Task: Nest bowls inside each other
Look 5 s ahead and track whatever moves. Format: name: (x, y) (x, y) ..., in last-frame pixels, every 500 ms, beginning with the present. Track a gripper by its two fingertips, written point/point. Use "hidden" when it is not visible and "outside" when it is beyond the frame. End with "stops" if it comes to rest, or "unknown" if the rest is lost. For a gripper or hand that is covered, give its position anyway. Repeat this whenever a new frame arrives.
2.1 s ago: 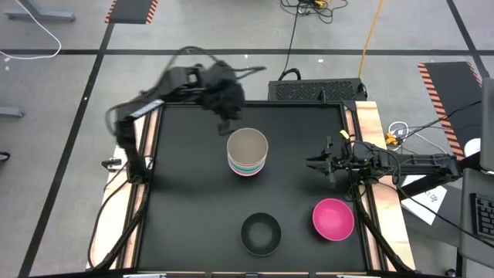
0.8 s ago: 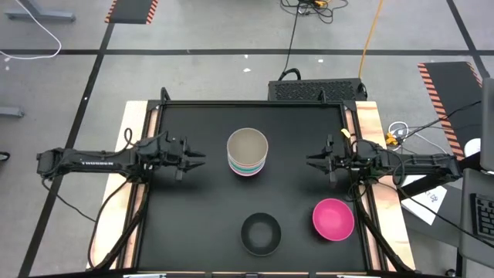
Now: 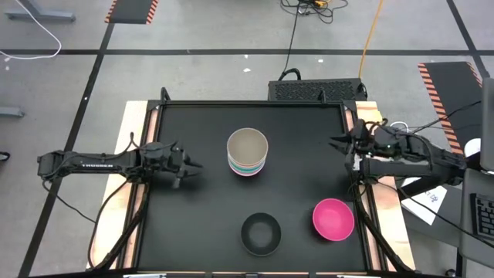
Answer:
pink bowl: (333, 219) (333, 219) (333, 219) (332, 219) (331, 218) (330, 217) (330, 217) (330, 217) (330, 217) (329, 216) (322, 210)
right gripper: (330, 137)/(329, 144) (341, 164)/(342, 171) (338, 182)/(347, 189) (334, 187)/(343, 194) (331, 192)/(339, 199) (327, 196)/(336, 205) (327, 195)/(335, 204) (327, 195)/(333, 203) (329, 195)/(332, 201) (328, 195)/(330, 199) (322, 188)/(324, 192)

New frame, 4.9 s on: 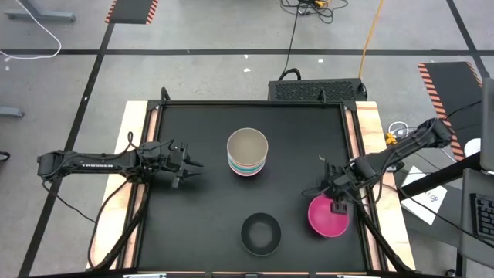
pink bowl: (328, 215) (297, 188) (294, 159) (288, 144) (283, 138) (276, 136) (262, 137) (253, 135) (253, 140) (253, 143) (252, 147)
right gripper: (327, 194)/(330, 198) (302, 164)/(303, 168) (299, 136)/(301, 139) (293, 122)/(295, 125) (287, 116)/(288, 119) (279, 114)/(280, 117) (263, 115)/(265, 119) (254, 114)/(255, 118) (253, 119)/(254, 123) (252, 122)/(253, 127) (251, 126)/(252, 130)

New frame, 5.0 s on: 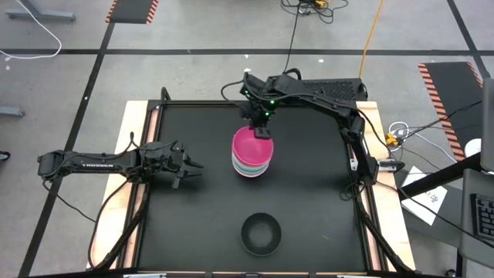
pink bowl: (252, 147) (259, 151) (262, 153) (264, 155) (265, 157) (265, 158) (264, 153) stops
stack of multicolored bowls: (252, 154) (257, 157) (261, 158) (263, 160) (264, 162) (263, 163) (262, 158) stops
right gripper: (251, 126)/(252, 130) (255, 130)/(257, 134) (259, 132)/(260, 137) (261, 135)/(262, 139) (262, 137)/(262, 141) (262, 138)/(262, 143) (261, 132)/(263, 139) (261, 130)/(263, 140) (261, 130)/(263, 141) (264, 130)/(266, 140) (270, 129)/(273, 139)

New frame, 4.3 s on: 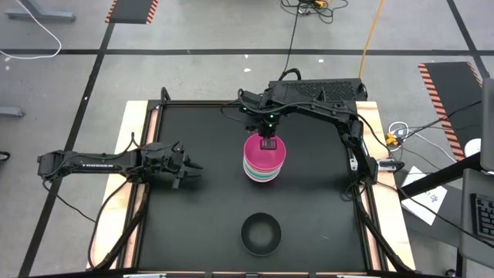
left gripper: (203, 168)/(201, 176) (203, 169)/(201, 177) (203, 170)/(201, 178) (203, 171)/(201, 179) (202, 176)/(199, 183) (201, 180)/(197, 187) (201, 181)/(196, 188) (202, 181)/(197, 187) (207, 182)/(201, 190) (219, 187)/(211, 199) (230, 193)/(223, 208)
right gripper: (261, 130)/(263, 141) (268, 129)/(270, 140) (274, 129)/(277, 138) (281, 129)/(284, 137) (293, 156)/(298, 164) (304, 178)/(309, 185) (310, 172)/(313, 179) (311, 168)/(312, 175) (308, 169)/(308, 176) stops

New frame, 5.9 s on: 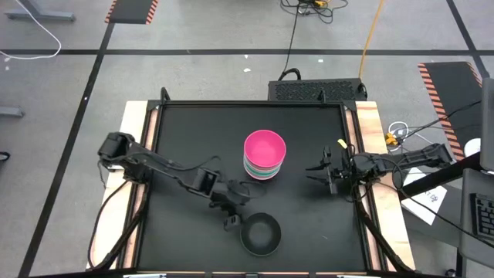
black bowl: (261, 234) (261, 234) (261, 234) (258, 234) (252, 236) (249, 236) (249, 220) (249, 199) (256, 170) (260, 145) (263, 135)
left gripper: (249, 207)/(239, 220) (250, 217)/(239, 225) (252, 222)/(239, 226) (251, 224)/(240, 225) (245, 224)/(241, 222) (244, 218)/(241, 215) (244, 198)/(241, 196) (244, 176)/(240, 174) (251, 147)/(247, 145) (255, 124)/(251, 122) (257, 116)/(253, 114)

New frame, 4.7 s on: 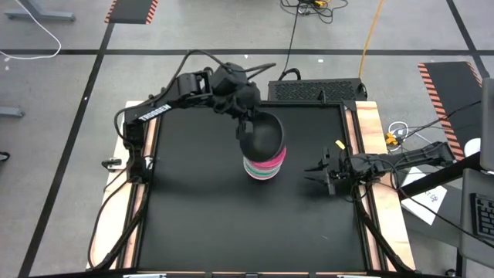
pink bowl: (265, 151) (265, 151) (265, 151) (264, 151) (261, 154) (257, 158) (254, 163) (251, 168) (249, 173) (249, 175) (249, 177)
black bowl: (262, 137) (264, 133) (262, 134) (262, 142) (260, 148) (258, 153) (255, 159) (252, 164) (249, 169) (249, 172) (249, 174)
stack of multicolored bowls: (263, 156) (263, 156) (263, 156) (263, 156) (260, 159) (256, 162) (253, 168) (250, 173) (248, 178) stops
left gripper: (255, 117)/(252, 114) (258, 115)/(254, 113) (256, 118)/(252, 115) (256, 127)/(252, 124) (255, 134)/(252, 131) (253, 140)/(250, 136) (251, 145)/(248, 141) (248, 151)/(246, 146) (246, 156)/(245, 151) (247, 161)/(245, 152) (247, 164)/(245, 153)

